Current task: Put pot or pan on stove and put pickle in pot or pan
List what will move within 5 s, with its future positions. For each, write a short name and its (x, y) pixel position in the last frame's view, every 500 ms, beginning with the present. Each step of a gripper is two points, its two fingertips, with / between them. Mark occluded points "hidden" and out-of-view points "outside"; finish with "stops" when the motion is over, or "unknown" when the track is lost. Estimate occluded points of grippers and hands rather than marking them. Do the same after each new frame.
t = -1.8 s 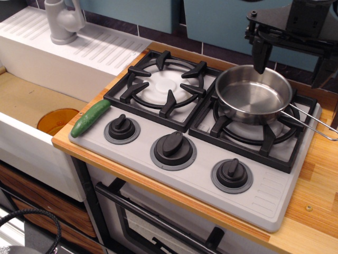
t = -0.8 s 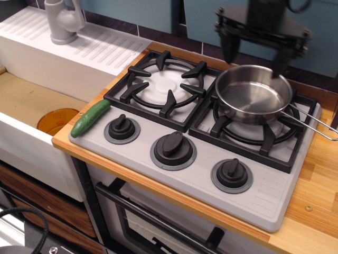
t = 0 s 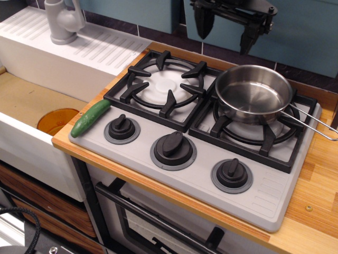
steel pot with wire handle: (255, 95) (253, 92) (251, 89) (263, 96) (266, 97) (264, 99) (261, 102) (265, 104) (276, 106) (287, 108) (256, 84)
black robot gripper: (203, 39)/(242, 55) (204, 69)/(246, 82) (206, 99)/(250, 110) (209, 96)/(254, 107) (213, 85)/(257, 98) (210, 94)/(254, 105) (205, 110)/(248, 119) (213, 109)/(248, 116) (227, 102)/(250, 107) (242, 96)/(252, 99) (216, 73)/(223, 75)

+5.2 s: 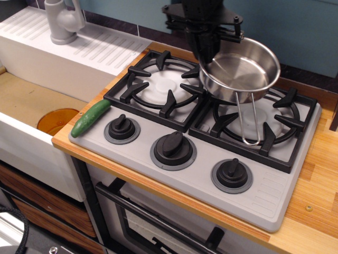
steel pot with wire handle: (239, 72) (194, 60) (167, 61) (156, 62) (161, 73) stops
black robot gripper: (202, 62)/(208, 63) (161, 53)/(167, 54) (137, 54)/(143, 56) (127, 56)/(136, 58) (128, 66)/(150, 73) (122, 49)/(153, 54) (117, 30)/(148, 35) (91, 31)/(126, 45) (85, 57)/(122, 76) (82, 88)/(114, 105) (71, 107)/(100, 122)

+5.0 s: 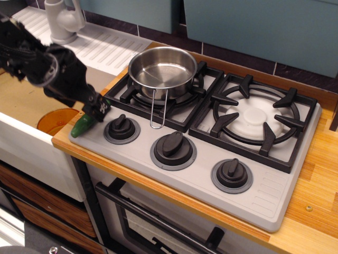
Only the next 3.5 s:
green pickle: (90, 118) (88, 117) (83, 105) (83, 72) (127, 57) (170, 60) (166, 78) (166, 78)
black robot gripper: (71, 107)/(100, 122) (82, 111)/(99, 120) (80, 100)/(95, 108) (80, 68)/(97, 76) (121, 55)/(140, 62) (160, 54)/(182, 59) (144, 51)/(180, 54) (129, 28)/(168, 33)

